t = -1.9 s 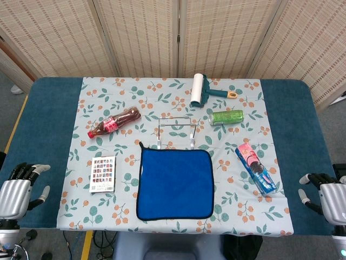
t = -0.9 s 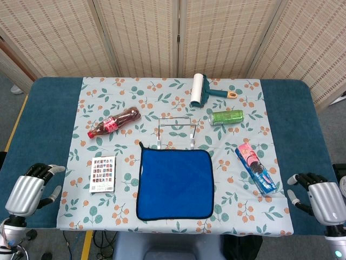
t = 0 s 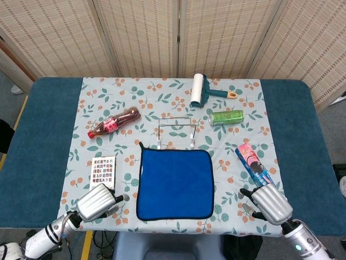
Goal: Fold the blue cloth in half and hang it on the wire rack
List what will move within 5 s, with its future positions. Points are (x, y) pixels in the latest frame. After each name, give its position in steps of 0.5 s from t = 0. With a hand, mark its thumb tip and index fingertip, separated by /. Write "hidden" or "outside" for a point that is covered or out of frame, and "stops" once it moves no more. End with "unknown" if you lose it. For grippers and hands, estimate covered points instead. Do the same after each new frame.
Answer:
left robot hand: (117, 209)/(128, 198) (132, 218)/(145, 210) (137, 220)/(148, 213) (139, 218)/(150, 211) (136, 214)/(146, 208) (139, 215)/(147, 211) (141, 215)/(147, 212) (144, 214)/(147, 212) stops
right robot hand: (244, 206)/(240, 197) (234, 214)/(229, 205) (237, 212)/(232, 204) (237, 211)/(232, 203) (238, 210)/(234, 202) (239, 210)/(235, 201) (240, 209)/(235, 200) (238, 209)/(234, 199) (223, 218)/(217, 210) (213, 216)/(208, 208) (211, 216)/(208, 211)

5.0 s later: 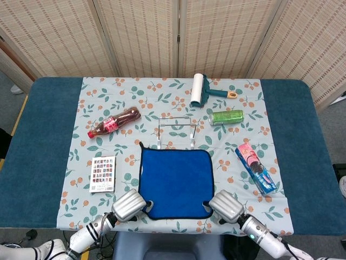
blue and grey cloth: (176, 184) (176, 184) (176, 184) (176, 184) (176, 183) (176, 181) (176, 178) (175, 173) (176, 169) (175, 167) (175, 165)
left robot hand: (144, 212)/(148, 211) (144, 212)/(147, 211) (143, 212)/(146, 211) (143, 212)/(146, 210) (140, 210)/(144, 208) (140, 207)/(144, 205) (141, 198)/(145, 195) (143, 180)/(146, 176) (142, 166)/(145, 162) (141, 157)/(143, 153) (139, 154)/(141, 149)
right robot hand: (211, 216)/(208, 211) (209, 214)/(205, 210) (206, 212)/(203, 208) (207, 211)/(204, 209) (207, 210)/(205, 208) (208, 207)/(206, 205) (208, 199)/(206, 196) (209, 184)/(209, 180) (208, 171)/(209, 167) (208, 166)/(208, 161) (207, 162)/(207, 158)

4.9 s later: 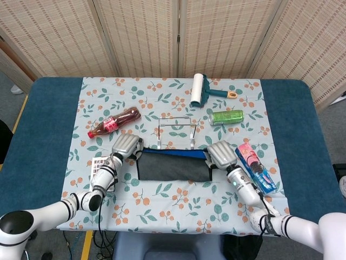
left robot hand: (139, 154)/(141, 150) (138, 152)/(142, 144) (137, 156)/(142, 136) (140, 155)/(141, 128) (137, 154)/(134, 120) (109, 156)/(103, 119) (81, 166)/(73, 130) (64, 177)/(57, 143) (58, 183)/(50, 148) (54, 185)/(45, 151) (52, 186)/(42, 151)
right robot hand: (207, 162)/(208, 158) (207, 160)/(207, 155) (208, 163)/(204, 147) (216, 165)/(212, 148) (224, 167)/(220, 150) (238, 171)/(232, 156) (241, 175)/(234, 161) (233, 172)/(225, 161) (216, 167)/(210, 160) (205, 165)/(199, 159) (201, 164)/(196, 159)

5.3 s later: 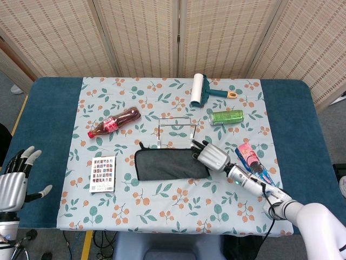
blue and grey cloth: (172, 164) (172, 163) (173, 162) (183, 148) (185, 135) (174, 129) (174, 122) (174, 121) (172, 135) stops
left robot hand: (51, 186)/(41, 152) (50, 186)/(38, 151) (49, 186)/(36, 151) (46, 186)/(32, 151) (42, 187)/(28, 153) (40, 188)/(25, 154) (40, 188)/(24, 154) (39, 189)/(24, 155) (37, 189)/(21, 155) (42, 185)/(29, 149) (46, 184)/(37, 148)
right robot hand: (200, 163)/(195, 159) (198, 161)/(193, 158) (197, 154)/(193, 151) (193, 132)/(188, 128) (185, 114)/(181, 109) (176, 106)/(172, 100) (178, 95)/(174, 90) (177, 92)/(173, 83) (179, 97)/(170, 73) (215, 113)/(205, 89) (277, 154)/(276, 131)

